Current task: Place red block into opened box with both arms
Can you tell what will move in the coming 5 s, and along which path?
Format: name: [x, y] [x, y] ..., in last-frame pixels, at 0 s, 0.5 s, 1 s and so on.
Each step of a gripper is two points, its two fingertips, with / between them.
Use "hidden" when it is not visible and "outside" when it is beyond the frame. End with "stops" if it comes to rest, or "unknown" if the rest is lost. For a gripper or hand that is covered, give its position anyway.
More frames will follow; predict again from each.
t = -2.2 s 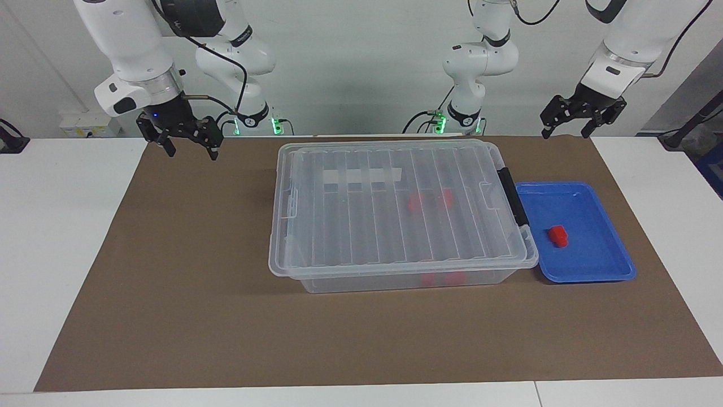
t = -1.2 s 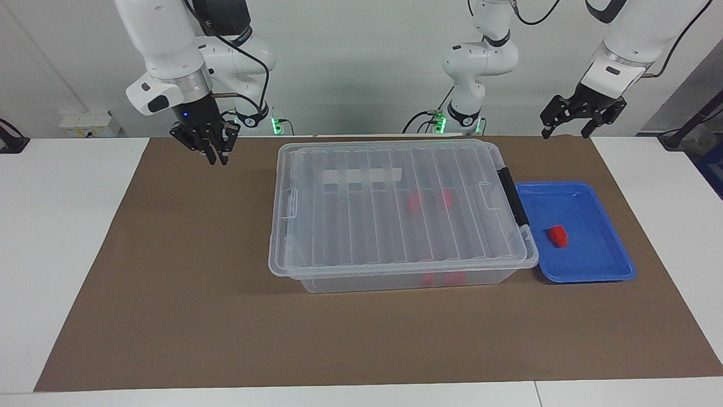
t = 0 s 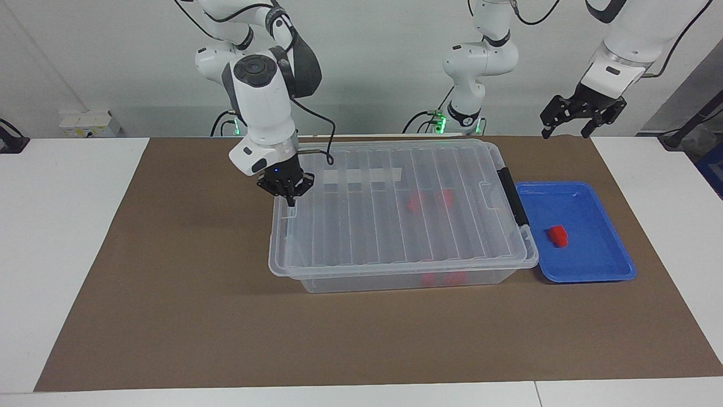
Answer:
clear plastic lid: [393, 203] [393, 203] [391, 203] [384, 203] [369, 204] [352, 205] [341, 205] [332, 205] [324, 205] [315, 206] [312, 206]
robot's right gripper: [291, 204]/[292, 204] [287, 206]/[288, 206] [284, 207]/[284, 207] [274, 210]/[274, 210] [259, 213]/[259, 213] [244, 216]/[244, 216] [233, 217]/[233, 217] [228, 217]/[228, 217] [218, 217]/[218, 217] [206, 218]/[206, 218] [205, 216]/[206, 216]

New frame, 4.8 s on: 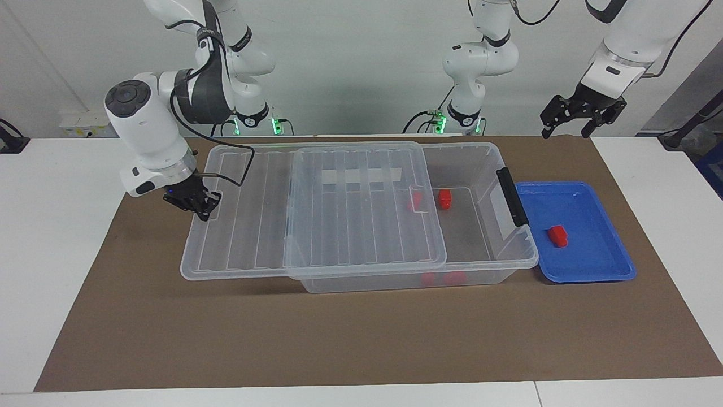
red block: [558, 235] [558, 235] [558, 235] [558, 235] [558, 235] [558, 235] [558, 235] [560, 236] [565, 236] [572, 228] [576, 196]
robot's left gripper: [547, 136]/[584, 134] [565, 140]/[603, 138] [573, 163]/[611, 160] [569, 198]/[601, 193] [555, 223]/[584, 217] [550, 230]/[579, 227] [552, 233]/[581, 230] [552, 237]/[577, 234] [558, 238]/[569, 237] [566, 231]/[578, 230] [573, 192]/[585, 191]
robot's right gripper: [206, 217]/[206, 218] [202, 206]/[204, 206] [174, 175]/[205, 179] [163, 151]/[202, 156] stops

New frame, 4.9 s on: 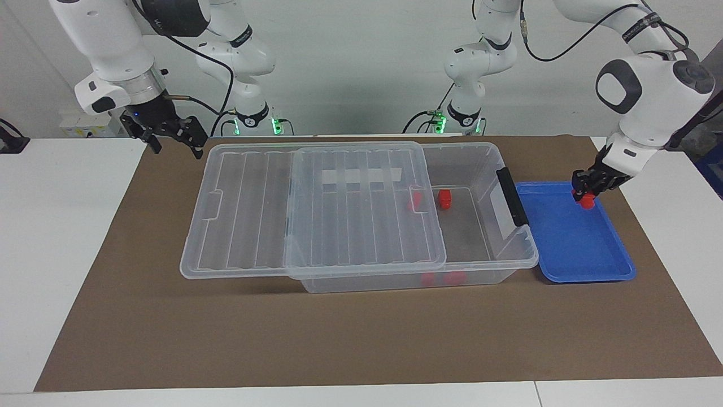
red block: [586, 199] [537, 189] [487, 200] [473, 215] [469, 222] [465, 234] [464, 235] [462, 231] stops
robot's left gripper: [578, 198]/[590, 197] [525, 187]/[536, 184] [478, 202]/[488, 198] [466, 218]/[475, 215] [462, 225]/[471, 221] [458, 238]/[467, 235] [458, 238]/[467, 235] [458, 235]/[466, 231] [452, 233]/[461, 229] [450, 234]/[464, 228] [448, 234]/[468, 225]

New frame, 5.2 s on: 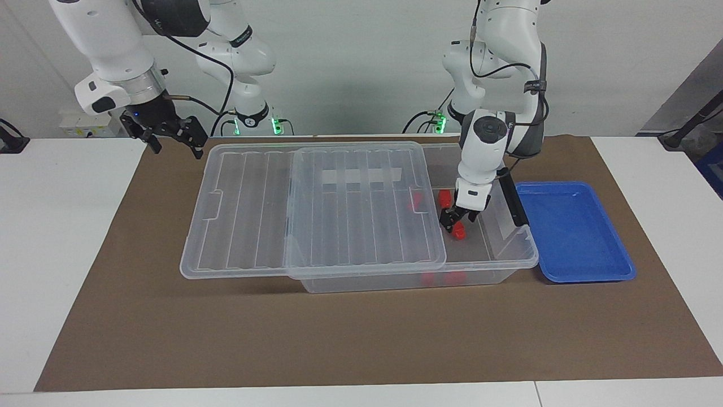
robot's left gripper: [450, 231]/[470, 221] [458, 213]/[480, 202] [488, 178]/[519, 167] [565, 144]/[602, 139] [566, 148]/[604, 145] [560, 159]/[600, 157] [545, 175]/[584, 175] [546, 159]/[587, 160] stops

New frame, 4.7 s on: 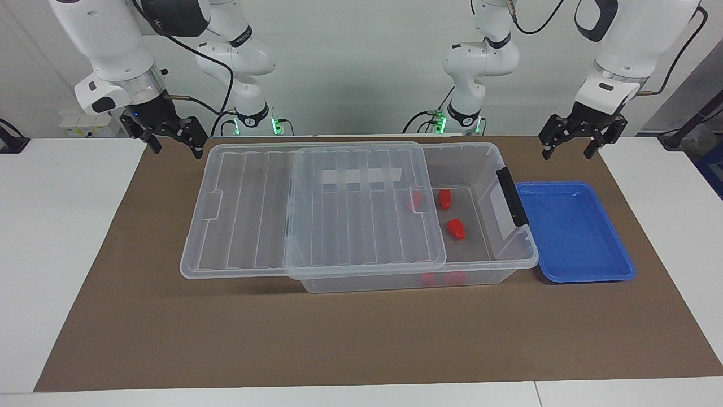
clear plastic lid: [312, 206] [312, 206] [312, 206] [312, 206] [312, 206] [312, 206] [327, 205] [344, 205] [367, 204] [382, 203] [388, 203]
robot's right gripper: [160, 150]/[199, 156] [160, 150]/[199, 156] [153, 153]/[191, 158] [134, 172]/[155, 172] [154, 210]/[155, 210] [189, 223]/[189, 223] [204, 223]/[205, 223] [223, 222]/[224, 222] [246, 220]/[246, 220] [260, 221]/[260, 221] [266, 223]/[266, 223]

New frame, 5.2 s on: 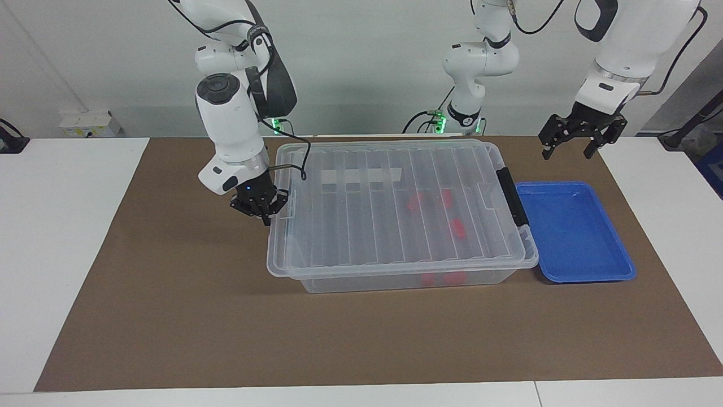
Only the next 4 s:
robot's right gripper: [268, 223]/[268, 223] [272, 228]/[273, 228] [270, 230]/[270, 230] [252, 221]/[252, 221] [184, 182]/[208, 182] [158, 143]/[199, 148] [137, 134]/[179, 137] [141, 137]/[182, 140] [143, 139]/[184, 142]

